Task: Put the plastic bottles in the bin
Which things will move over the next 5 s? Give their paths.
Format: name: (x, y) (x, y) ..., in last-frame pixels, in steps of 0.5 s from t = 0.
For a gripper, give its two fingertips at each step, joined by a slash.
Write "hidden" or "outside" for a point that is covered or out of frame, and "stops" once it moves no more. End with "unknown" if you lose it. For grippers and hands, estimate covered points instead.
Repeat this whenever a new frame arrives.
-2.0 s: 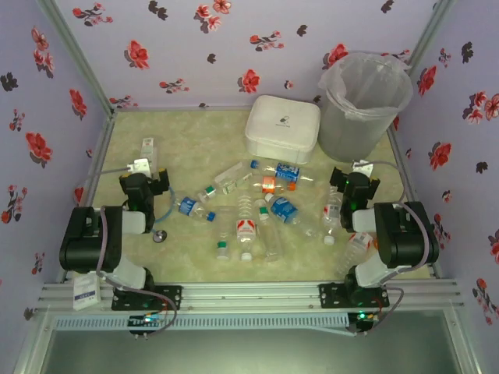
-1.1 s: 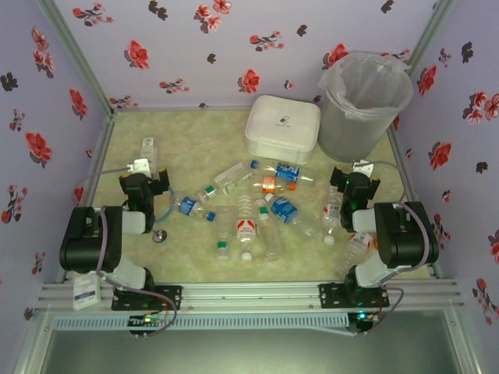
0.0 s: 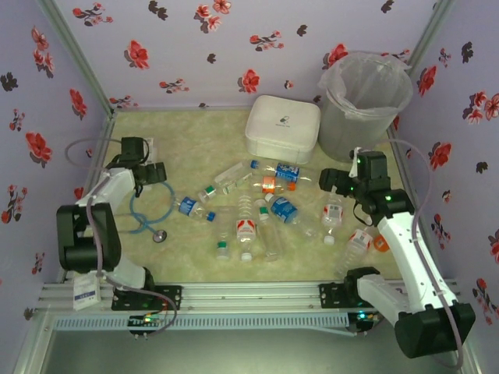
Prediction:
clear bottle with white label: (149, 163) (149, 163) (145, 146) (222, 159) (243, 160) (271, 151) (349, 81) (374, 64) hidden hidden hidden
robot's left gripper: (130, 176)/(156, 171) (141, 179)/(154, 176) (144, 165)/(154, 163) (218, 186)/(227, 187) (244, 191)/(253, 194) (237, 181)/(260, 189) (199, 196)/(225, 192) (186, 206)/(211, 197) (182, 214)/(207, 203) (185, 218)/(209, 204) (190, 219)/(212, 204)
robot's right gripper: (328, 171)/(355, 180) (319, 180)/(345, 188) (306, 168)/(322, 176) (265, 154)/(281, 162) (247, 163)/(264, 170) (266, 144)/(277, 148) (373, 49)/(389, 56) (367, 66)/(380, 69) (361, 90)/(378, 95) (362, 78)/(390, 88) (364, 76)/(393, 89)

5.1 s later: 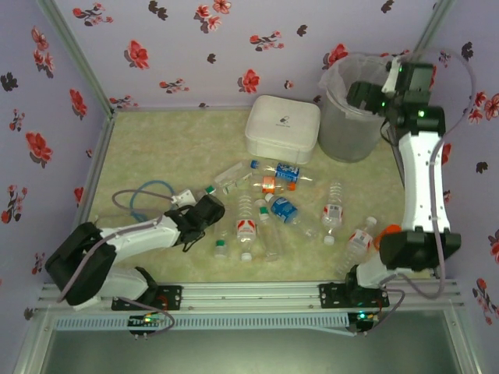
small Pepsi bottle with blue cap: hidden hidden hidden hidden (244, 197) (259, 183) (287, 152) (319, 122) (352, 91) hidden hidden
robot's left gripper: (190, 218)/(213, 202) (195, 214)/(210, 204) (187, 205)/(201, 198) (215, 198)/(227, 200) (239, 204)/(249, 210) (243, 201)/(251, 206) (222, 194)/(244, 202) (204, 205)/(227, 207) (202, 206)/(225, 207) (195, 202)/(221, 201) (194, 199)/(220, 197)
robot's right gripper: (358, 85)/(386, 98) (341, 124)/(365, 134) (334, 145)/(357, 155) (273, 161)/(289, 167) (242, 165)/(261, 171) (245, 170)/(257, 174) (263, 148)/(277, 151) (373, 55)/(395, 62) (370, 49)/(389, 53) (357, 80)/(372, 85) (348, 84)/(371, 93)

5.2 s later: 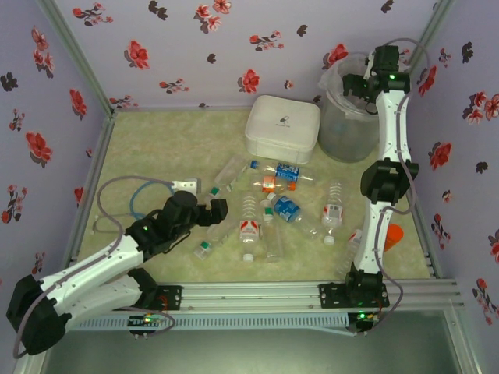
square clear bottle with green neck band: (228, 177) (228, 177) (228, 177) (228, 173) (227, 166) (233, 165) (248, 174) (261, 181) (266, 180) (314, 118) (361, 73)
robot's left gripper: (195, 200)/(221, 198) (199, 198)/(225, 197) (202, 175)/(226, 177) (206, 186)/(222, 191) (208, 190)/(217, 193) (223, 170)/(233, 174) (245, 198)/(254, 202) (243, 197)/(253, 202) (233, 193)/(258, 205) (218, 198)/(245, 208) (215, 203)/(241, 211)
robot's right gripper: (348, 83)/(373, 93) (370, 56)/(400, 68) (347, 105)/(368, 118) (338, 145)/(357, 157) (334, 158)/(351, 172) (316, 157)/(332, 169) (276, 152)/(292, 163) (266, 161)/(275, 167) (270, 162)/(279, 167) (302, 114)/(314, 118) (382, 40)/(399, 47)

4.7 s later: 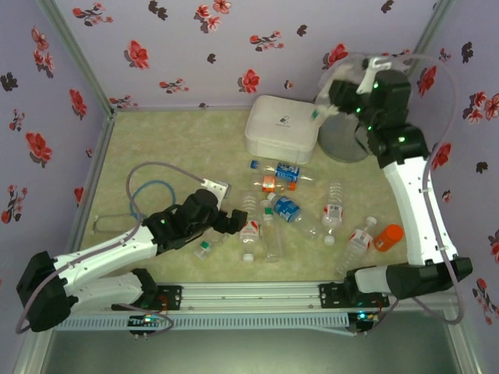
square clear bottle with green neck band: (333, 93) (380, 59) (362, 93) hidden hidden hidden hidden hidden hidden hidden hidden
slim clear bottle with green neck band: (216, 235) (216, 235) (216, 235) (216, 235) (216, 235) (216, 235) (216, 235) (216, 235) (216, 232) (225, 202) (241, 196)
robot's left gripper: (217, 200)/(243, 209) (212, 205)/(239, 213) (206, 216)/(233, 225) (206, 218)/(232, 229) (207, 217)/(234, 229) (204, 224)/(230, 236) (199, 232)/(223, 243) (198, 240)/(218, 249) (204, 242)/(214, 246) (215, 211)/(225, 214) (233, 206)/(243, 210)
robot's right gripper: (339, 77)/(354, 82) (383, 37)/(400, 42) (360, 79)/(375, 82) (351, 96)/(369, 100) (352, 87)/(378, 96) (369, 66)/(398, 79) (359, 96)/(382, 110) (345, 120)/(362, 134) (338, 121)/(353, 134) (295, 145)/(306, 150) (249, 167)/(266, 170)

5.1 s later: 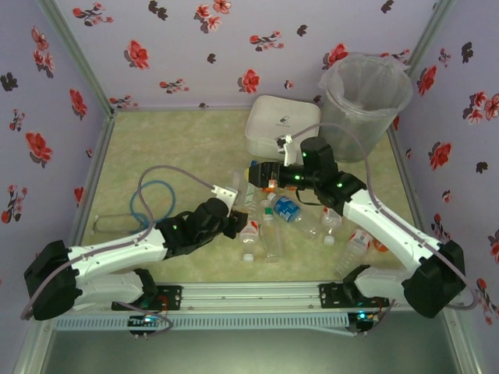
slim clear bottle with green neck band: (244, 196) (245, 196) (257, 186) (283, 165) (347, 112) hidden hidden hidden hidden hidden hidden
robot's left gripper: (235, 207)/(244, 210) (237, 206)/(246, 210) (230, 205)/(249, 213) (221, 203)/(247, 214) (220, 204)/(246, 215) (211, 210)/(236, 219) (199, 220)/(224, 226) (203, 224)/(228, 231) (214, 221)/(239, 228) (239, 224)/(266, 230) (238, 231)/(259, 233)
robot's right gripper: (247, 168)/(264, 170) (237, 174)/(252, 176) (241, 172)/(252, 173) (277, 136)/(291, 139) (356, 81)/(377, 86) (378, 46)/(396, 52) (341, 75)/(355, 81) (336, 84)/(360, 94) (350, 59)/(376, 72) (353, 53)/(375, 69) (328, 98)/(345, 110)

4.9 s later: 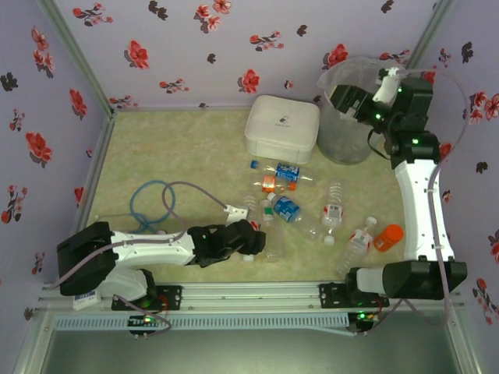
water bottle with red label: (249, 227) (248, 225) (245, 217) (241, 203) (240, 205) (243, 203) (282, 164) (364, 78) (364, 73) hidden hidden
robot's left gripper: (237, 229)/(261, 233) (242, 231)/(255, 231) (234, 221)/(246, 222) (232, 208)/(242, 211) (231, 211)/(241, 214) (225, 209)/(245, 213) (222, 209)/(246, 213) (222, 218)/(246, 221) (221, 219)/(245, 222) stops
robot's right gripper: (337, 86)/(354, 99) (307, 135)/(324, 145) (271, 161)/(286, 166) (242, 177)/(258, 183) (239, 172)/(250, 178) (244, 172)/(253, 175) (279, 133)/(290, 135) (377, 43)/(392, 49) (379, 37)/(392, 42) (348, 77)/(359, 80) (340, 82)/(365, 91)

